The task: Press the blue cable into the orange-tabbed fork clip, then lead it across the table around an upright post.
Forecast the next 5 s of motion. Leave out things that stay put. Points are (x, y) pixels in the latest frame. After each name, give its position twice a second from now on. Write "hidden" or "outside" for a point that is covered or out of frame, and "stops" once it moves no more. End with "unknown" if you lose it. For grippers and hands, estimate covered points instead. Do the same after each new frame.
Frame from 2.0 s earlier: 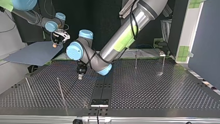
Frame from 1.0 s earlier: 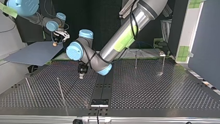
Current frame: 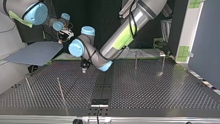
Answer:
blue cable: (98, 69) (97, 69) (93, 71) (92, 71) (91, 72) (92, 72) (94, 72) (94, 72) (94, 72) (94, 71) (95, 68)
robot's left gripper: (86, 70) (82, 73) (72, 77) (66, 80) (63, 80) (69, 80) (75, 80) (74, 80) (73, 79) (73, 77) (77, 70)

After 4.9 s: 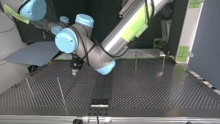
robot's left gripper: (76, 72) (79, 68) (80, 69) (80, 69) (81, 70) (81, 70) (82, 70) (82, 70) (82, 70) (83, 69) (83, 66)
robot's right gripper: (62, 45) (59, 48) (58, 56) (55, 63) (48, 69) (42, 71) (43, 66) (38, 67) (43, 65) (40, 67) (42, 67)

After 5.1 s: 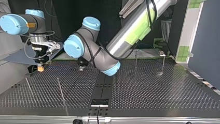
blue cable: (97, 66) (94, 67) (91, 67) (89, 65) (89, 64) (90, 65) (90, 65) (91, 67) (92, 70) (94, 72) (93, 75)
robot's left gripper: (82, 67) (74, 70) (65, 72) (62, 67) (58, 65) (67, 70) (69, 71) (72, 78) (76, 80) (82, 81) (86, 82)
robot's right gripper: (43, 67) (45, 68) (46, 69) (45, 70) (46, 70) (46, 70) (48, 70) stops

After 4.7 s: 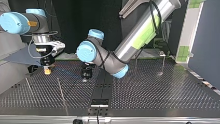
blue cable: (94, 73) (93, 76) (92, 79) (89, 81) (88, 83) (86, 85) (88, 84) (89, 82) (90, 83) (90, 84) (90, 85)
robot's left gripper: (85, 81) (87, 84) (81, 89) (78, 93) (75, 91) (74, 95) (78, 92) (79, 88) (80, 89) (83, 88) (81, 85)
robot's right gripper: (50, 70) (48, 71) (43, 75) (35, 82) (31, 85) (25, 87) (29, 84) (36, 78) (43, 72) (50, 65) (50, 63)

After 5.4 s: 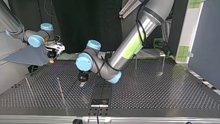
blue cable: (90, 85) (90, 86) (90, 85) (91, 83) (91, 82) (91, 80) (90, 78) (90, 76) stops
robot's left gripper: (81, 83) (79, 86) (81, 84) (83, 85) (84, 85) (84, 84) (85, 84) (85, 84) (85, 80) (84, 76) (80, 66)
robot's right gripper: (53, 60) (54, 58) (55, 58) (58, 55) (58, 51) (58, 50) (59, 48) stops

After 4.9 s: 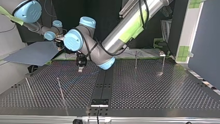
robot's left gripper: (81, 68) (72, 63) (66, 71) (66, 79) (76, 78) (78, 79) (78, 77) (75, 78) (70, 77) (71, 76) (74, 71)

